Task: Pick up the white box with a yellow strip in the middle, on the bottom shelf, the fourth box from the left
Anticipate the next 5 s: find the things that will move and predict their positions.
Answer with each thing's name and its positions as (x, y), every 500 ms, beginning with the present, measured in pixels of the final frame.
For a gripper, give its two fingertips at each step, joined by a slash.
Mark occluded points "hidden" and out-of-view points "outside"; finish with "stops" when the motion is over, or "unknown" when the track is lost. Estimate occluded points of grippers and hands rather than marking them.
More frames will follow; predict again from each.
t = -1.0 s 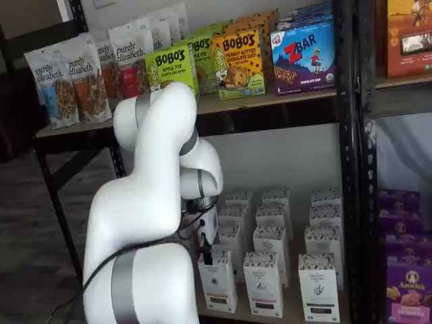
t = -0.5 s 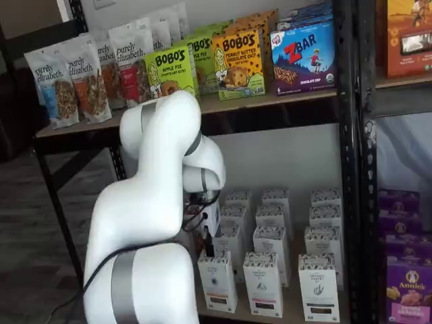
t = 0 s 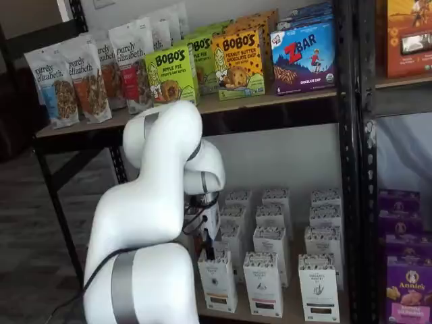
gripper: (210, 252)/(217, 235) (211, 255)/(217, 238) (213, 258)/(219, 241) (214, 261)/(220, 244) (215, 263)/(221, 246) (214, 267)/(220, 249) (216, 267)/(222, 249) (217, 266)/(222, 251) (217, 267)/(222, 252) (218, 266)/(221, 255) (216, 268)/(220, 257)

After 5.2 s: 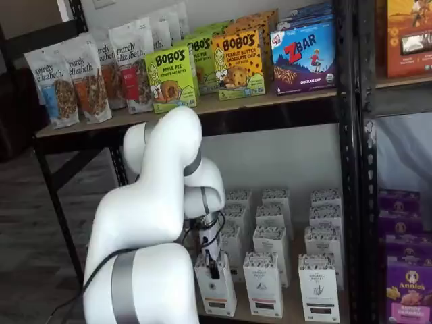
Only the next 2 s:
white box with yellow strip: (215, 285) (213, 286) (211, 284) (208, 283) (206, 283)
gripper: (215, 269)/(218, 259) (212, 270)/(215, 259) (208, 268)/(212, 257) (205, 264)/(210, 252) (202, 262)/(206, 250)

